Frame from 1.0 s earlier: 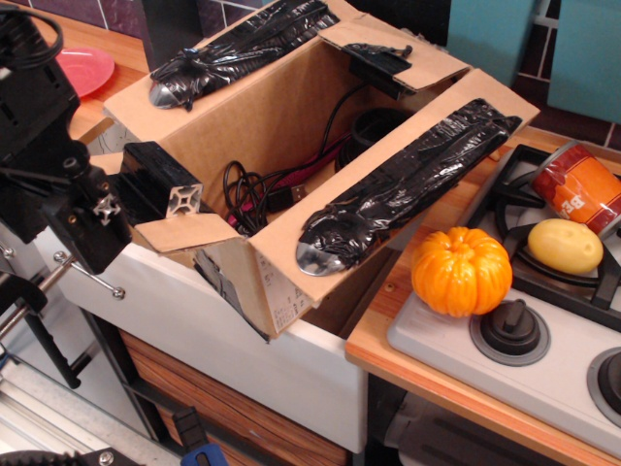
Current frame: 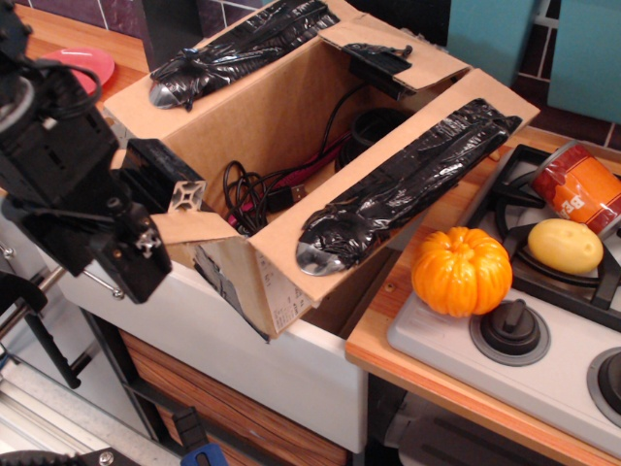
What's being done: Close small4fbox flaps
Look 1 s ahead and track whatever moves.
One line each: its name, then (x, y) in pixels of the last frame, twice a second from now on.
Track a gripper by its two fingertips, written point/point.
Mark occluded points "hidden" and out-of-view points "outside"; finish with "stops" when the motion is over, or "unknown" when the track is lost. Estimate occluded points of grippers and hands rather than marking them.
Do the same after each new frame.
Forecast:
small cardboard box flap: (165, 200) (184, 185) (204, 171)
black robot gripper: (146, 291)/(81, 266) (183, 256)/(120, 229) (212, 218)/(154, 189)

